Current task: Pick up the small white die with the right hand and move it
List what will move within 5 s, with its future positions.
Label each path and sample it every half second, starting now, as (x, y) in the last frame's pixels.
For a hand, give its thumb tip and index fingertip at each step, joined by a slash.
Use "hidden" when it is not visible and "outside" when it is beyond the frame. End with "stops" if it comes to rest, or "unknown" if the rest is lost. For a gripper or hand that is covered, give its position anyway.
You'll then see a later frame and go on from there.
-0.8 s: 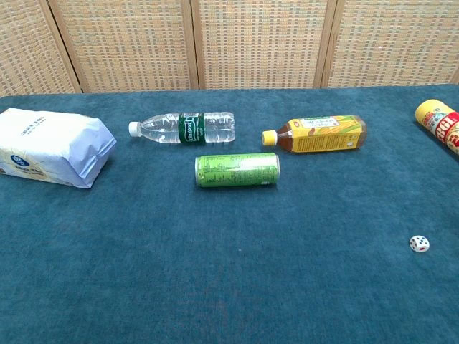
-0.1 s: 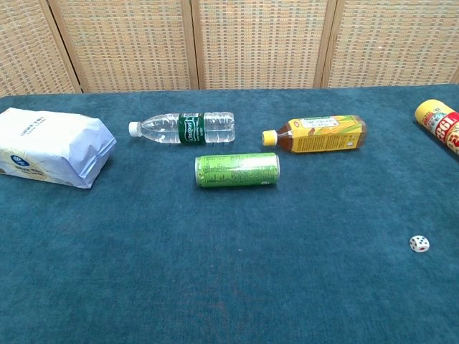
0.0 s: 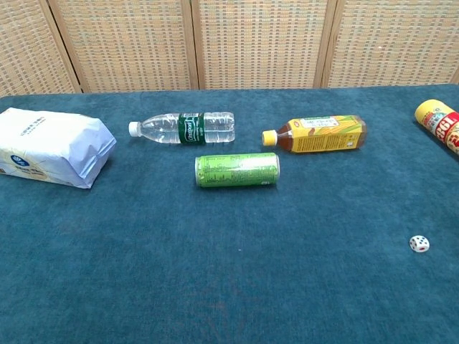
black and silver robot hand: outside outside (445, 221)/(422, 186) (422, 247)/(402, 214) (421, 249)/(404, 224) (424, 250)/(409, 227) (425, 252)/(410, 230) (425, 253)/(410, 232) (423, 253)/(411, 235) (422, 254)/(412, 239) (422, 255)/(415, 241)

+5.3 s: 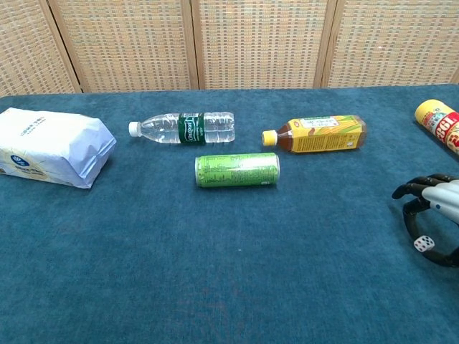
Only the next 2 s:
small white die: (424, 244) (420, 217) (418, 140) (415, 130) (382, 220)
black and silver robot hand: (423, 253)/(417, 239) (420, 227)/(412, 212) (417, 150)/(410, 134) (428, 117)/(419, 98) (444, 129)/(431, 108)

